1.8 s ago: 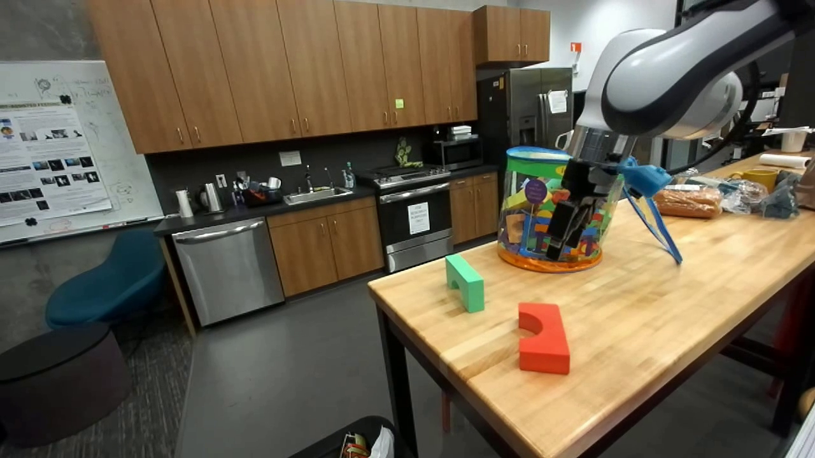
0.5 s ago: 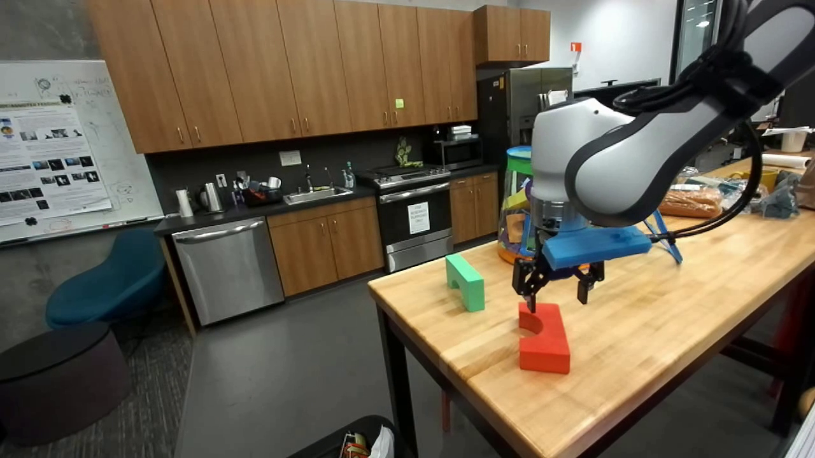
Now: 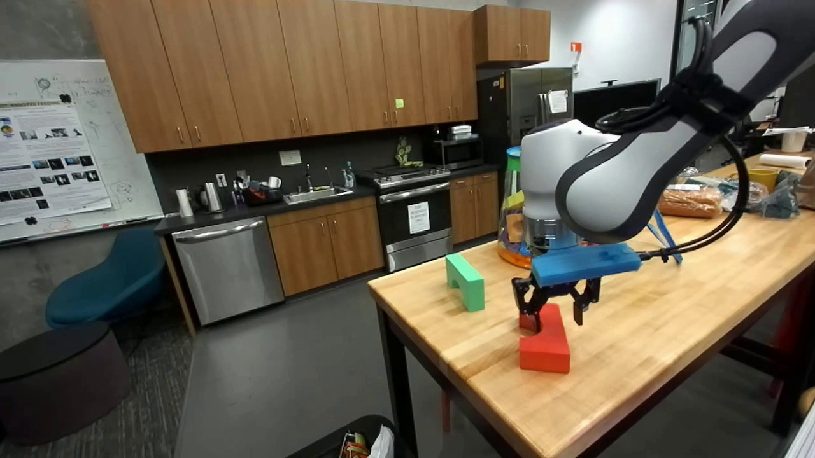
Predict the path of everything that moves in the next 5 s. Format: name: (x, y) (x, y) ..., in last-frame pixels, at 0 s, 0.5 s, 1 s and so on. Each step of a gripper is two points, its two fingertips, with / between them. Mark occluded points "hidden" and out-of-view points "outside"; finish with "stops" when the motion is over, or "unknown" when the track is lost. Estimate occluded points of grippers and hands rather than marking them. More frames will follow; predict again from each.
red arch block: (544, 337) (541, 327) (534, 288) (533, 271) (532, 254) (538, 256) (545, 256) hidden hidden hidden hidden
gripper: (576, 323)/(537, 329) (556, 317)/(536, 320) (546, 274)/(530, 281) (548, 246)/(535, 257) (546, 231)/(536, 245) (552, 235)/(544, 250) (554, 233)/(548, 249) (558, 236)/(554, 252) (557, 238)/(555, 254) (552, 241)/(550, 257) (548, 248)/(547, 263)

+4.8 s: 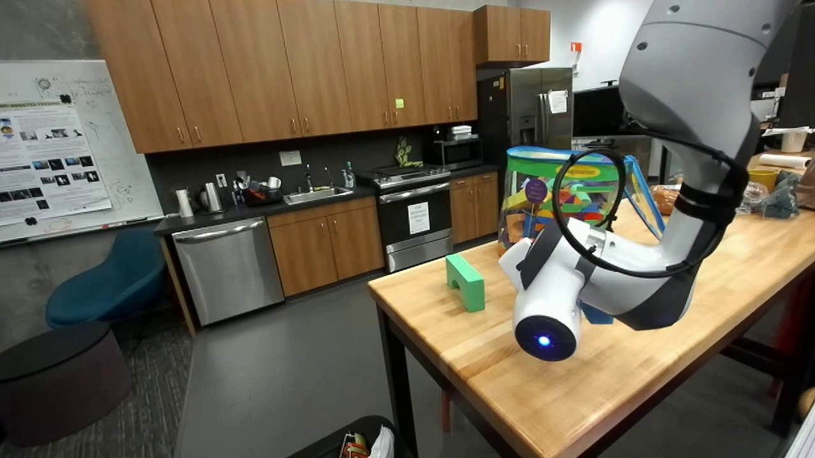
gripper: (550, 245)/(549, 261) (545, 253)/(544, 269) (544, 262)/(544, 277) (544, 266)/(545, 282) (542, 264)/(543, 293) (544, 262)/(544, 302) (545, 285)/(541, 331) (555, 310)/(550, 363) (544, 291)/(534, 337) (564, 287)/(554, 320) (581, 267)/(580, 289)

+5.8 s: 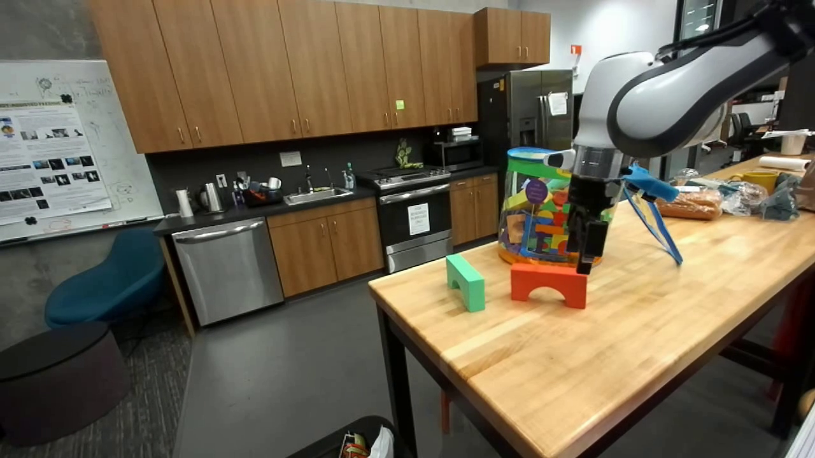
red arch block: (549, 285) (549, 285) (549, 285) (550, 283) (553, 280) (563, 284) (570, 288) stops
gripper: (571, 254)/(582, 274) (556, 250)/(565, 272) (549, 264)/(555, 282) (545, 266)/(546, 272) (553, 266)/(553, 267) (564, 271)/(564, 271) (565, 274)/(565, 275) (545, 280)/(544, 281) (556, 258)/(549, 272) (572, 244)/(566, 267) (580, 255)/(580, 278)

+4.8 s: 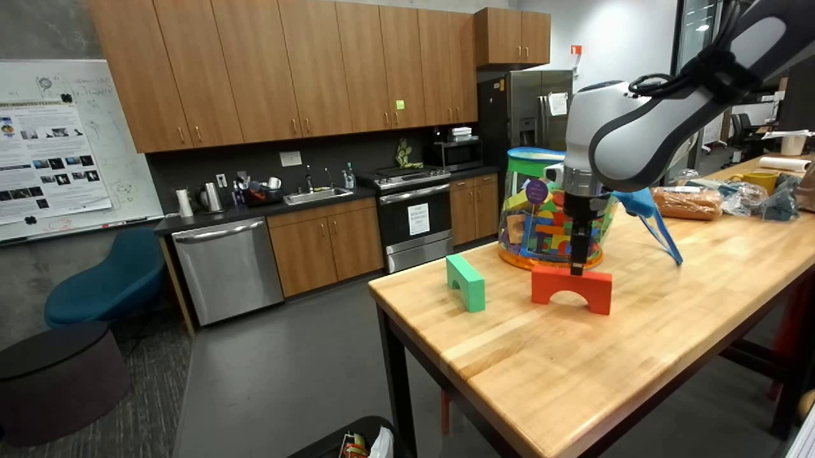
red arch block: (570, 288) (571, 287) (571, 287) (568, 289) (565, 292) (562, 301) (558, 313) (548, 318) (535, 323) (520, 325) (507, 322)
gripper: (577, 252)/(575, 274) (581, 261)/(583, 283) (584, 274)/(585, 285) (582, 276)/(580, 286) (579, 280)/(573, 289) (579, 291)/(570, 301) (575, 304)/(564, 315) (565, 308)/(552, 318) (553, 316)/(538, 326) (535, 320)/(519, 331) (517, 316)/(500, 327)

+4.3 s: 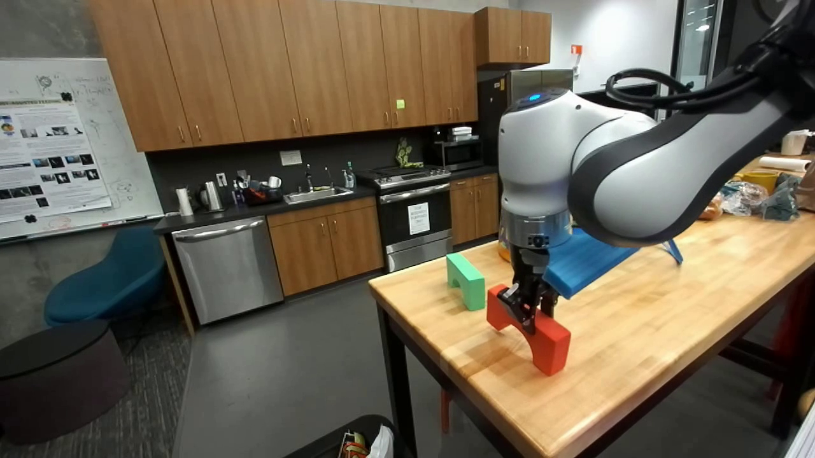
red arch block: (526, 327) (513, 324) (500, 320) (494, 316) (492, 313) (492, 312) (495, 310) (499, 307) (504, 304) (510, 301) (517, 299)
gripper: (545, 321)/(530, 332) (523, 316)/(507, 327) (512, 314)/(496, 325) (503, 308)/(487, 318) (505, 307)/(488, 316) (507, 308)/(490, 316) (509, 305)/(493, 313) (513, 301)/(498, 309) (520, 297)/(506, 305) (530, 292)/(518, 301) (536, 290)/(524, 298)

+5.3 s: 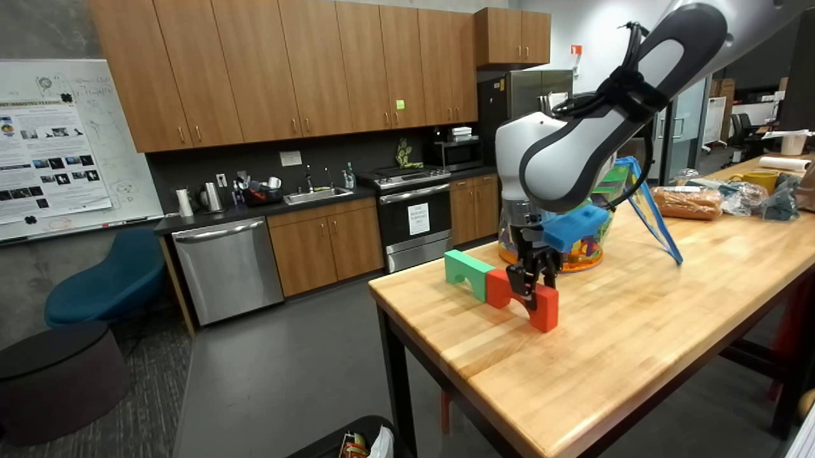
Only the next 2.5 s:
gripper: (549, 295)/(532, 308) (554, 288)/(529, 308) (558, 272)/(534, 288) (578, 256)/(554, 268) (614, 225)/(593, 233) (669, 198)/(654, 199)

